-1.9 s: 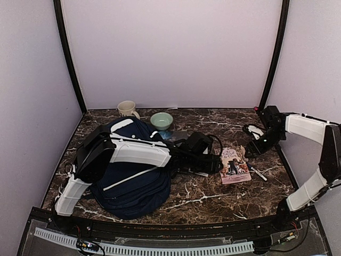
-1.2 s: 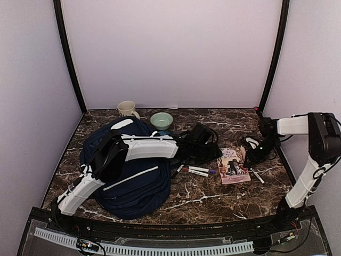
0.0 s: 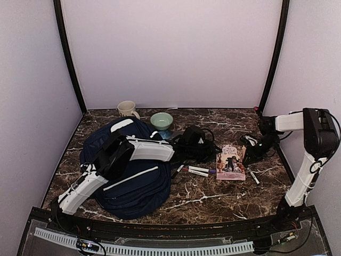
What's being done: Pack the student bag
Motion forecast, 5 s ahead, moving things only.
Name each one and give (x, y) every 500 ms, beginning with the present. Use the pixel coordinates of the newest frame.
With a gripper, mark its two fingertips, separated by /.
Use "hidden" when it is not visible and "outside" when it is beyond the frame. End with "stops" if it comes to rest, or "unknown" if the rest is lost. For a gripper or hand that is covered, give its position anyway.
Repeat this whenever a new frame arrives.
pink paperback book: (230, 163) (231, 163) (231, 161) (232, 165) (236, 166) (236, 170) (230, 166) (225, 153) (206, 138) (189, 133) (182, 131)
left gripper: (222, 150)/(218, 156) (223, 150)/(220, 156) (225, 146)/(222, 154) (224, 152)/(221, 159) (229, 159)/(227, 164) (236, 166)/(231, 172) (230, 162)/(226, 168) (224, 149)/(221, 154) (204, 135)/(202, 138) (186, 130)/(184, 133) (177, 129)/(176, 131)
right gripper: (243, 163)/(246, 165) (243, 163)/(246, 165) (243, 163)/(246, 165) (243, 163)/(246, 165) (243, 163)/(246, 165) (243, 163)/(246, 165) (243, 161)/(247, 164) (245, 139)/(248, 142) (236, 122)/(240, 127) (215, 129)/(218, 134) (197, 138)/(200, 142)

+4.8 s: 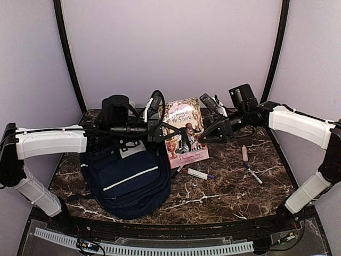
pink paperback book: (184, 133) (177, 126) (177, 128) (201, 127) (210, 131) (210, 133) (210, 130) (214, 119) (198, 128) (181, 165) (167, 184)
left gripper: (180, 130)/(178, 133) (173, 125)/(171, 128) (170, 126)/(169, 129) (152, 151)/(148, 158) (157, 188)/(149, 196) (165, 189)/(154, 197) (167, 190)/(156, 198) (160, 184)/(152, 190) (135, 162)/(131, 166) (122, 149)/(119, 152) (121, 146)/(118, 149)
right gripper: (199, 137)/(201, 141) (195, 139)/(196, 142) (191, 140)/(193, 143) (213, 139)/(214, 141) (221, 143)/(222, 146) (221, 144)/(222, 147) (221, 142)/(222, 145) (223, 132)/(225, 134) (212, 140)/(213, 142) (201, 171)/(202, 173) (188, 186)/(190, 188)

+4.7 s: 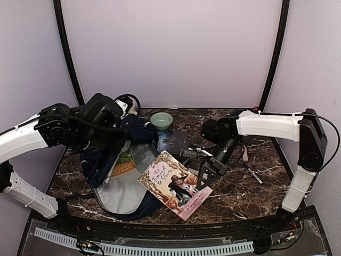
pink paperback book: (175, 185) (159, 183) (143, 180) (127, 178) (127, 176) (128, 174) (128, 173) (127, 172) (127, 171) hidden hidden
right gripper: (198, 187)/(199, 189) (179, 185)/(181, 187) (160, 183)/(162, 185) (141, 181)/(143, 183) (141, 179)/(144, 182) (142, 177)/(145, 180) (136, 179)/(139, 182) (127, 181)/(130, 185) (119, 184)/(122, 189) (120, 176)/(123, 181) (122, 168)/(125, 173)

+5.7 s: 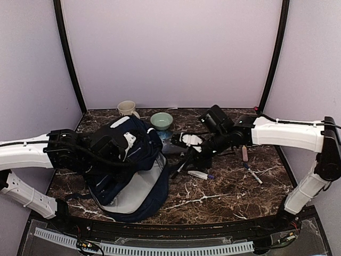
navy backpack: (126, 169) (125, 170) (125, 170) (124, 171) (122, 171) (119, 171) (118, 171) (118, 171) (116, 172) (115, 172) (113, 172)
left gripper: (132, 173)/(128, 177) (151, 188)/(142, 194) (170, 164)/(163, 169) (181, 143)/(175, 147) (168, 142)/(159, 145) (161, 142)/(150, 145) (157, 142)/(146, 145) (157, 142)/(146, 145) (153, 143)/(142, 145) (150, 140)/(139, 142) (160, 138)/(150, 140)
right gripper: (175, 167)/(179, 171) (203, 142)/(208, 144) (199, 143)/(203, 146) (195, 145)/(199, 147) (192, 146)/(196, 148) (186, 148)/(190, 150) (184, 147)/(188, 150) (184, 147)/(188, 149) (195, 147)/(199, 150) (197, 146)/(200, 149) (198, 144)/(201, 147)

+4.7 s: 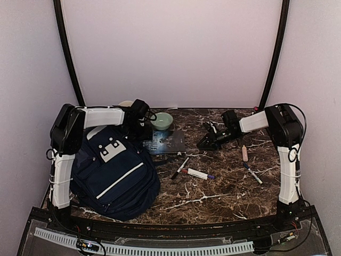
dark blue Wuthering Heights book: (165, 142) (176, 144) (182, 147) (189, 150) (192, 151) (192, 151) (194, 150) (202, 149) (205, 149) (205, 149) (203, 147)
black-capped white marker: (180, 169) (181, 169) (181, 168) (181, 167) (181, 167) (181, 167) (179, 167) (172, 165) stops
left gripper: (149, 139)/(139, 141) (166, 138)/(156, 140) (174, 142)/(165, 145) (182, 146)/(174, 150) (182, 150)/(173, 155) (180, 153)/(171, 158) (184, 152)/(175, 158) (195, 146)/(190, 154) (198, 148)/(191, 155) (195, 146)/(188, 155) (193, 140)/(188, 151)
right gripper: (197, 146)/(200, 149) (199, 143)/(202, 146) (203, 143)/(206, 145) (207, 143)/(210, 145) (208, 143)/(211, 145) (208, 144)/(211, 146) (210, 147)/(213, 150) (219, 151)/(222, 153) (222, 143)/(225, 145) (217, 148)/(220, 151) (215, 148)/(219, 151)

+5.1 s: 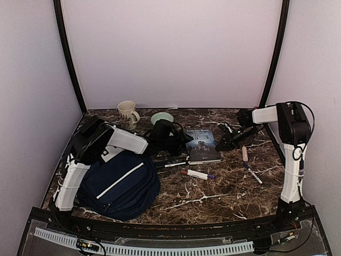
dark blue Wuthering Heights book: (203, 146) (202, 146) (202, 145) (210, 142) (210, 124) (204, 117) (198, 111) (194, 111) (200, 119) (211, 135) (212, 141)
left gripper: (193, 139)/(188, 150) (192, 142)/(188, 153) (192, 144)/(189, 154) (199, 140)/(195, 147) (198, 122)/(195, 126) (191, 115)/(189, 119) (184, 110)/(182, 114) (179, 109)/(177, 113) (163, 124)/(159, 130) (148, 160)/(141, 168) (156, 179)/(148, 186)
right gripper: (215, 148)/(218, 151) (215, 148)/(218, 151) (216, 148)/(219, 151) (220, 144)/(224, 147) (234, 133)/(238, 137) (225, 127)/(228, 131) (213, 122)/(214, 125) (208, 119)/(210, 123) (211, 125)/(213, 128) (221, 140)/(222, 143) (221, 146)/(223, 149)

